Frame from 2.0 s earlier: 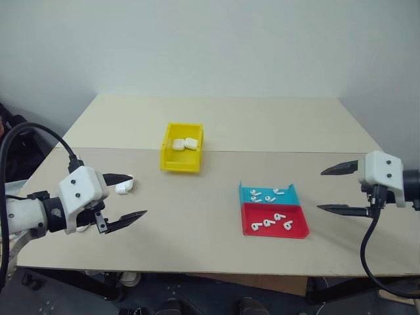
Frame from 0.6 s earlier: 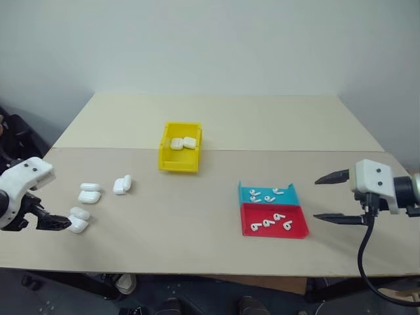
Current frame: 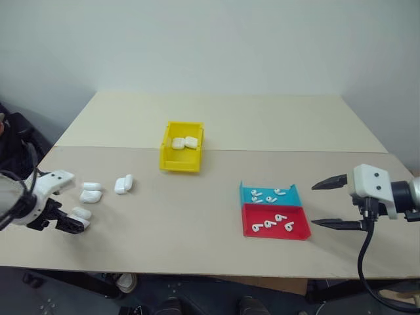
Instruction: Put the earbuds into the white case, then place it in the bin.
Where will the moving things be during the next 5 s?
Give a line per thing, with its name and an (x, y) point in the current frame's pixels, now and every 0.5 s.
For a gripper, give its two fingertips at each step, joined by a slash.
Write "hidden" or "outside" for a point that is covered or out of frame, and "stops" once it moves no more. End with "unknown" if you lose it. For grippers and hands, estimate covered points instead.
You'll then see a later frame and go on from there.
white earbud case: (79, 220) (79, 220) (79, 220) (80, 219) (102, 213) (158, 197) (205, 184) (207, 191) (208, 195) stops
left gripper: (84, 228)/(70, 207) (92, 227)/(71, 211) (91, 228)/(71, 213) (90, 230)/(71, 215) (111, 225)/(94, 209) (169, 210)/(152, 190) (219, 198)/(201, 177) (220, 206)/(203, 181) (221, 210)/(204, 184) stops
right gripper: (311, 221)/(311, 188) (312, 220)/(312, 188) (312, 221)/(313, 188) (312, 222)/(313, 189) (311, 223)/(310, 190) (309, 225)/(303, 191) (305, 228)/(292, 194) (298, 228)/(286, 201) (293, 228)/(282, 207) (292, 229)/(281, 211) (290, 228)/(281, 214)

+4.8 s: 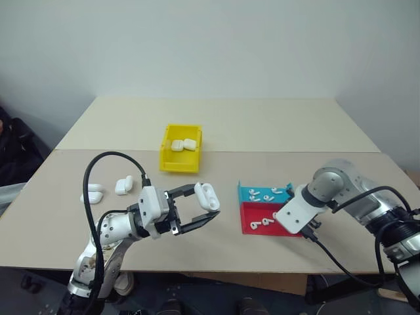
white earbud case: (207, 197) (205, 197) (204, 198) (205, 199) (206, 200) (206, 201) (206, 202) (206, 203) (209, 205) stops
left gripper: (220, 211)/(203, 186) (218, 212)/(201, 187) (217, 212)/(201, 188) (218, 213)/(201, 188) (218, 215)/(202, 190) (218, 216)/(203, 191) (218, 217)/(203, 192) (218, 217)/(203, 192) (220, 219)/(206, 194) stops

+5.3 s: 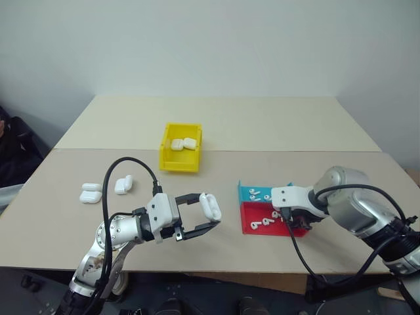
white earbud case: (210, 207) (214, 200) (218, 191) (228, 180) (235, 175) (232, 170) (231, 171) (232, 172) (226, 175) (206, 190) (203, 203)
white earbud: hidden hidden (280, 178) (275, 156) (258, 147) (241, 159) (237, 160) (236, 163) (229, 167) (208, 183) (205, 195)
left gripper: (221, 221)/(208, 196) (226, 215)/(211, 189) (232, 207)/(214, 180) (242, 200)/(224, 170) (248, 199)/(231, 165) (243, 194)/(228, 162) (242, 194)/(227, 162) (243, 194)/(228, 163) (237, 196)/(223, 165) (216, 208)/(204, 180) (213, 220)/(202, 192)
right gripper: (291, 226)/(288, 219) (285, 210)/(286, 203) (279, 190)/(282, 181) (269, 162)/(272, 150) (252, 154)/(253, 140) (237, 166)/(238, 152) (232, 167)/(233, 152) (232, 170)/(233, 151) (239, 172)/(240, 151) (267, 179)/(262, 167) (279, 192)/(268, 187)

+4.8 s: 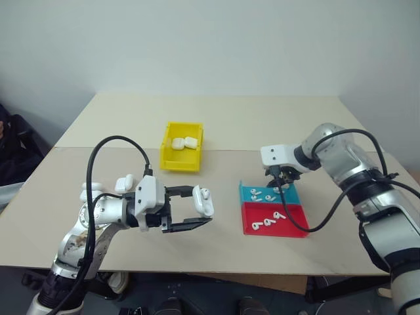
white earbud case: (203, 201) (204, 204) (204, 204) (204, 204) (204, 204) (204, 204) (205, 205) (208, 199) (225, 172) (235, 165) (237, 164)
white earbud: (205, 194) (206, 196) (206, 196) (206, 196) (206, 196) (206, 196) (207, 197) (210, 191) (228, 163) (239, 157) (241, 156)
white earbud: (276, 191) (276, 191) (274, 190) (272, 189) (272, 189) (272, 189) hidden hidden (292, 129) (269, 135) (247, 154)
left gripper: (213, 219)/(201, 191) (214, 221)/(203, 194) (214, 222)/(203, 194) (214, 222)/(203, 194) (214, 222)/(203, 194) (214, 222)/(203, 194) (214, 222)/(203, 194) (218, 217)/(206, 188) (237, 192)/(221, 162) (247, 186)/(233, 156) (249, 185)/(235, 156)
right gripper: (279, 190)/(266, 186) (280, 194)/(270, 188) (278, 194)/(268, 187) (276, 193)/(267, 187) (275, 193)/(268, 187) (273, 192)/(268, 188) (273, 192)/(268, 188) (274, 180)/(271, 175) (284, 145)/(288, 134) (264, 139)/(270, 127) (243, 157)/(248, 146)

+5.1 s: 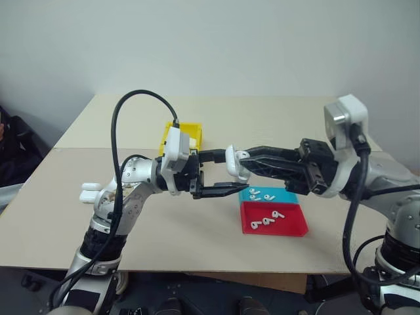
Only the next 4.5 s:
white earbud case: (238, 164) (238, 165) (237, 166) (235, 167) (239, 165) (240, 167) (236, 163) (206, 138) (183, 151) (183, 155)
white earbud: (243, 158) (243, 165) (242, 172) (241, 173) (246, 171) (243, 173) hidden hidden hidden hidden
left gripper: (249, 185)/(235, 156) (249, 186)/(235, 156) (247, 188)/(234, 157) (246, 187)/(233, 158) (250, 184)/(236, 156) (248, 187)/(236, 159) (244, 180)/(232, 153) (216, 148)/(201, 132) (189, 151)/(171, 142) (182, 148)/(160, 135)
right gripper: (239, 161)/(244, 151) (239, 169)/(244, 159) (238, 181)/(241, 164) (249, 152)/(250, 135) (224, 156)/(225, 149) (221, 162)/(223, 157) (242, 130)/(243, 126) (261, 141)/(262, 138) (272, 155)/(273, 153) (281, 173)/(282, 170)

